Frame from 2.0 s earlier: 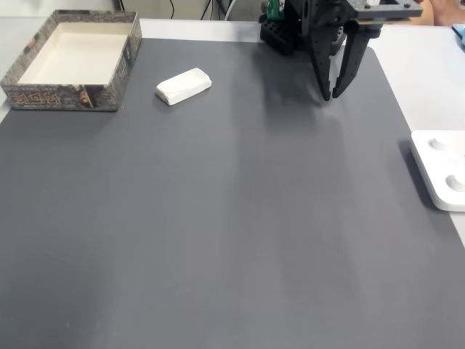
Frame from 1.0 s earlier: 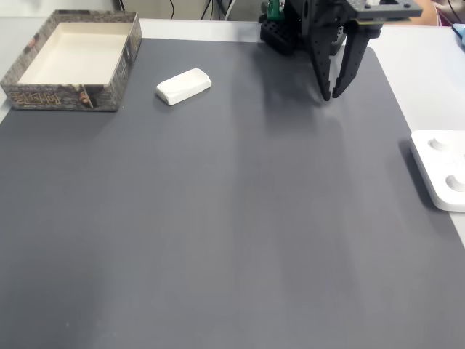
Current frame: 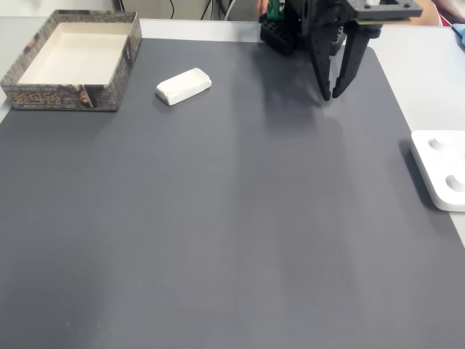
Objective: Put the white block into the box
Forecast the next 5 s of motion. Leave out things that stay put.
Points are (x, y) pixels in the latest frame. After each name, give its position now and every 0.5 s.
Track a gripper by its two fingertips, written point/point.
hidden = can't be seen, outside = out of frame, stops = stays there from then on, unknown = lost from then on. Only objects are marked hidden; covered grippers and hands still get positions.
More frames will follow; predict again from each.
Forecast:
black robot gripper: (327, 100)/(335, 97) (323, 100)/(331, 97) (305, 74)/(314, 72) outside (216, 49)/(222, 50) (195, 51)/(200, 54) (184, 53)/(190, 55) (179, 54)/(188, 60) (172, 59)/(190, 72) (168, 64)/(193, 84) (175, 72)/(200, 92)

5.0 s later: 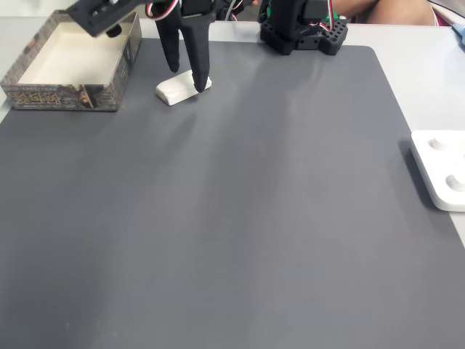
white block: (184, 86) (184, 86) (184, 86) (184, 86) (182, 86) (184, 84) (153, 22) (108, 3) (75, 10) (70, 27) (73, 52)
black robot gripper: (175, 72)/(201, 92) (175, 75)/(199, 95) (173, 77)/(197, 97) (171, 79)/(196, 99) (171, 79)/(191, 97) (173, 77)/(192, 93) (143, 13)/(161, 31) (95, 1)/(113, 12) (63, 10)/(91, 18) (56, 27)/(87, 34) (59, 51)/(89, 56)

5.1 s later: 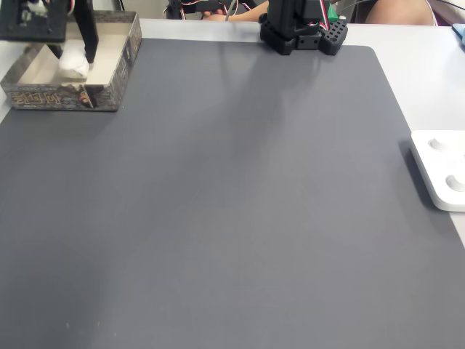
black robot gripper: (60, 58)/(90, 63) (59, 59)/(93, 65) (60, 49)/(102, 55) (68, 0)/(106, 11) (117, 0)/(143, 6) outside outside (333, 95)/(342, 92) (327, 100)/(336, 97) (318, 101)/(326, 98) (315, 100)/(323, 97)

